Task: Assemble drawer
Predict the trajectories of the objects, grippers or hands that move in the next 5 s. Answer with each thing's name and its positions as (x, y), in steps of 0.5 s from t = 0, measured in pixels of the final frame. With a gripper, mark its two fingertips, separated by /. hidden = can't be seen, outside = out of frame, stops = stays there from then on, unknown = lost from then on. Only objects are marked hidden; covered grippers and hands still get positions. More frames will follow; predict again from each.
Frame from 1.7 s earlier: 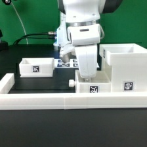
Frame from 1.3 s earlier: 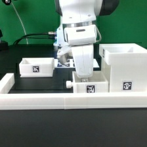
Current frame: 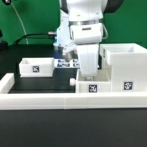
white drawer with knob: (92, 83) (92, 84) (94, 85) (93, 84) (98, 84) (99, 84) (99, 84) (99, 84) (99, 84) (101, 84) (107, 84)
gripper: (90, 80)/(90, 80) (89, 81)/(89, 80) (89, 81)/(88, 80) (88, 81)/(88, 80) (93, 81)/(93, 80) (95, 79)/(92, 72) (83, 69)/(80, 62) (76, 72)/(73, 64) (61, 81)/(60, 72) (73, 83)/(72, 73) (88, 82)/(87, 72)

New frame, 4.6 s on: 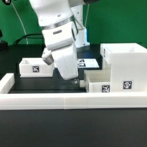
white drawer with knob: (102, 84) (108, 84) (114, 84) (118, 84) stops
gripper: (76, 83)/(75, 72) (91, 83)/(90, 72) (91, 83)/(91, 72) (80, 83)/(81, 71) (65, 72)/(68, 62) (56, 64)/(62, 55) (46, 63)/(59, 54) (37, 59)/(54, 52) (37, 58)/(56, 53) (41, 62)/(60, 59) (41, 65)/(60, 62)

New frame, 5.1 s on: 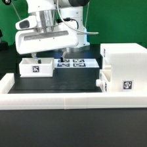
white drawer with knob: (37, 67) (37, 67) (37, 67) (37, 67) (39, 66) (41, 65) (43, 58) (49, 59) (55, 59) (62, 59) (69, 61)
gripper: (41, 65)/(60, 62) (46, 67)/(65, 66) (42, 69)/(60, 67) (48, 69)/(54, 68) (50, 68)/(52, 68) (54, 65)/(56, 65) (57, 58)/(58, 58) (59, 58)/(60, 57) (59, 58)/(60, 57) (64, 58)/(64, 57) (69, 59)/(69, 59)

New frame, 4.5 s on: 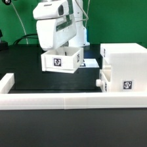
white drawer with knob: (62, 59) (69, 61) (75, 63) (80, 66) (83, 68) (85, 67) (87, 69) (90, 69) (93, 69) (95, 69) (97, 68)
gripper: (64, 58)/(64, 57) (69, 59)/(69, 59) (71, 62)/(71, 62) (71, 63)/(71, 62) (75, 66)/(75, 65) (77, 66)/(77, 65) (79, 67)/(79, 66) (83, 67)/(83, 66) (84, 67)/(83, 66) (87, 67)/(87, 66) (88, 67)/(88, 66)

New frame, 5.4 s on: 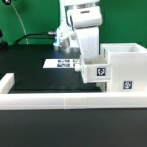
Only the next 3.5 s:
white drawer with knob: (98, 68) (98, 68) (98, 68) (98, 68) (100, 68) (107, 68) (116, 68) (118, 68)
gripper: (88, 67)/(88, 66) (89, 67)/(86, 61) (79, 54)/(77, 49) (65, 59)/(64, 53) (66, 70)/(67, 62) (81, 70)/(83, 61) (91, 73)/(92, 63) (93, 73)/(94, 63)

